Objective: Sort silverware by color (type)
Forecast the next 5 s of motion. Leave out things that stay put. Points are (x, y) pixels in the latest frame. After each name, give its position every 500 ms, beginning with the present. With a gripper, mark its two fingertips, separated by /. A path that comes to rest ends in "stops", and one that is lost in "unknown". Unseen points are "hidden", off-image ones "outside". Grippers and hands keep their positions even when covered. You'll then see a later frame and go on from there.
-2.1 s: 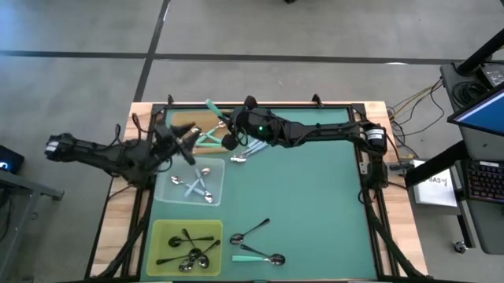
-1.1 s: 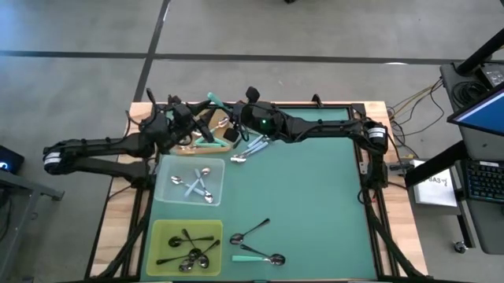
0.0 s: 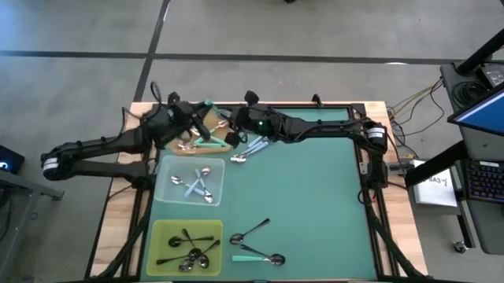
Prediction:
green-handled spoon: (216, 111) (192, 128) (197, 136) (205, 134) stops
blue-handled spoon: (252, 151) (252, 151) (252, 151) (252, 151) (253, 152) (246, 145) (234, 135) (223, 124) (217, 119) stops
robot's left gripper: (210, 101)/(211, 102) (191, 116)/(192, 117) (201, 127)/(205, 133) (209, 114)/(213, 122) (210, 107)/(214, 115) (200, 125)/(203, 132) (204, 131)/(208, 136) (203, 121)/(207, 126) (205, 112)/(209, 118) (210, 112)/(213, 118) (213, 115)/(213, 115)
robot's right gripper: (221, 111)/(223, 107) (252, 125)/(257, 118) (255, 146)/(257, 140) (256, 155)/(255, 149) (257, 157)/(256, 151) (258, 156)/(258, 156) (245, 147)/(245, 146) (222, 124)/(222, 124) (216, 118)/(217, 117) stops

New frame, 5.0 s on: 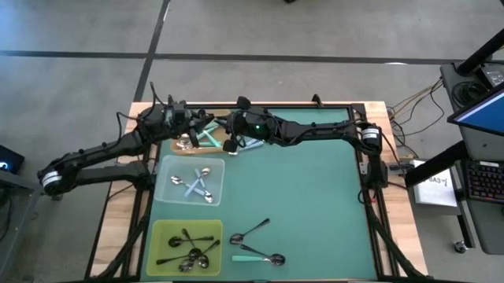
blue-handled spoon: (214, 119) (213, 120) (196, 142) (187, 161) (202, 177) (208, 182) stops
black spoon: (249, 232) (249, 232) (249, 232) (249, 232) (249, 232) (249, 232) (249, 232) (249, 232) (248, 232) (247, 222) (249, 194)
robot's left gripper: (213, 115)/(213, 115) (213, 119)/(213, 119) (183, 156)/(183, 156) (183, 166)/(183, 166) (187, 169)/(187, 174) (196, 169)/(194, 175) (200, 166)/(199, 171) (210, 156)/(209, 161) (212, 153)/(210, 158) (212, 155)/(210, 160) (208, 159)/(207, 164)
robot's right gripper: (215, 120)/(216, 119) (228, 129)/(229, 121) (255, 156)/(257, 151) (257, 196)/(258, 190) (261, 211)/(261, 205) (264, 221)/(263, 218) (261, 227)/(259, 224) (252, 234)/(250, 231) (250, 231)/(249, 228) (249, 229)/(249, 229) (254, 195)/(254, 195)

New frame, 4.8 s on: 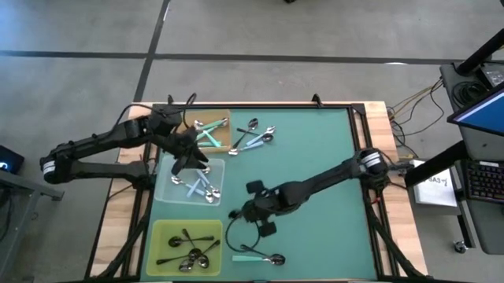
black spoon: (248, 211) (251, 169) (241, 145) (230, 120) (222, 119) (214, 124) (206, 128) (185, 166) (171, 205) (167, 222) (176, 236)
robot's left gripper: (208, 162)/(206, 167) (216, 163)/(216, 168) (223, 138)/(224, 143) (224, 114)/(228, 119) (230, 108)/(232, 112) (231, 112)/(231, 112) (219, 108)/(219, 108) (194, 160)/(194, 160) (178, 209)/(178, 209) (169, 234)/(168, 234) (178, 245)/(177, 247)
robot's right gripper: (250, 213)/(250, 213) (253, 169)/(253, 169) (239, 127)/(239, 127) (228, 117)/(228, 117) (228, 116)/(228, 116) (228, 114)/(228, 114) (239, 113)/(241, 108) (257, 124)/(260, 119) (249, 149)/(251, 146) (250, 198)/(251, 195) (262, 236)/(262, 231)

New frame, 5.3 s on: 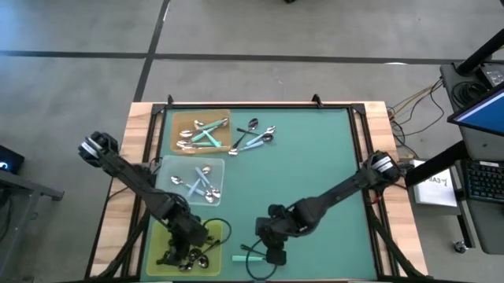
black spoon: (183, 244) (189, 255) stops
green-handled spoon: (257, 259) (257, 259) (256, 257) (254, 255) (254, 255) (252, 255) (251, 255) (251, 254) (251, 253) (252, 252) (252, 246)
robot's left gripper: (187, 254)/(184, 259) (193, 268)/(188, 277) (193, 268)/(189, 277) (193, 268)/(189, 277) (193, 269)/(188, 277) (193, 270)/(189, 279) stops
robot's right gripper: (266, 244)/(266, 239) (268, 257)/(268, 251) (261, 265)/(260, 259) (260, 262)/(258, 257) (254, 260)/(253, 255) (253, 259)/(252, 254) (251, 261)/(250, 256) (249, 260)/(248, 255) (249, 256)/(248, 251) (249, 254)/(248, 251) (250, 246)/(250, 245)

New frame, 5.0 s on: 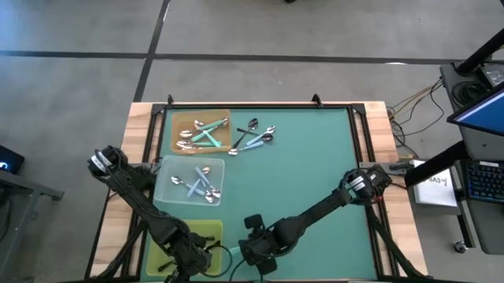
green-handled spoon: (252, 246) (262, 219) (273, 193) (271, 168) (252, 146) (239, 126) (238, 115) (236, 113) (224, 109) (212, 121) (209, 132)
black spoon: (261, 245) (258, 238) (256, 230) (254, 226) stops
robot's left gripper: (192, 274)/(188, 281) (192, 266)/(188, 275) (193, 245)/(189, 253) (204, 188)/(201, 196) (227, 133)/(228, 141) (234, 119)/(236, 126) (234, 104)/(238, 110) (237, 107)/(237, 108) (221, 101)/(222, 102) (197, 109)/(198, 110) (205, 123)/(207, 126)
robot's right gripper: (250, 246)/(250, 245) (255, 233)/(254, 231) (269, 204)/(268, 203) (273, 167)/(273, 166) (248, 145)/(249, 144) (239, 123)/(240, 122) (240, 116)/(241, 114) (241, 114)/(242, 113) (252, 114)/(257, 106) (270, 127)/(274, 121) (271, 132)/(273, 126)

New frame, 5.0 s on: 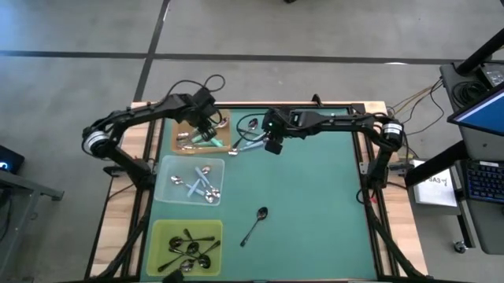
blue-handled spoon: (261, 136) (261, 136) (261, 136) (261, 137) (262, 138) (262, 136) (256, 126) (243, 105) (235, 94) stops
robot's left gripper: (205, 123)/(207, 126) (227, 128)/(228, 131) (225, 121)/(227, 124) (218, 114)/(219, 118) (217, 113)/(218, 117) (216, 116)/(217, 119) (219, 128)/(220, 131) (224, 104)/(226, 105) (222, 92)/(224, 93) (220, 90)/(223, 92) (219, 87)/(221, 89)
robot's right gripper: (271, 132)/(273, 126) (259, 138)/(259, 132) (253, 137)/(252, 131) (252, 139)/(252, 135) (256, 143)/(255, 139) (256, 141)/(256, 139) (251, 125)/(251, 124) (236, 99)/(236, 98) (226, 93)/(227, 91) (226, 87)/(227, 86) (224, 89)/(224, 88)

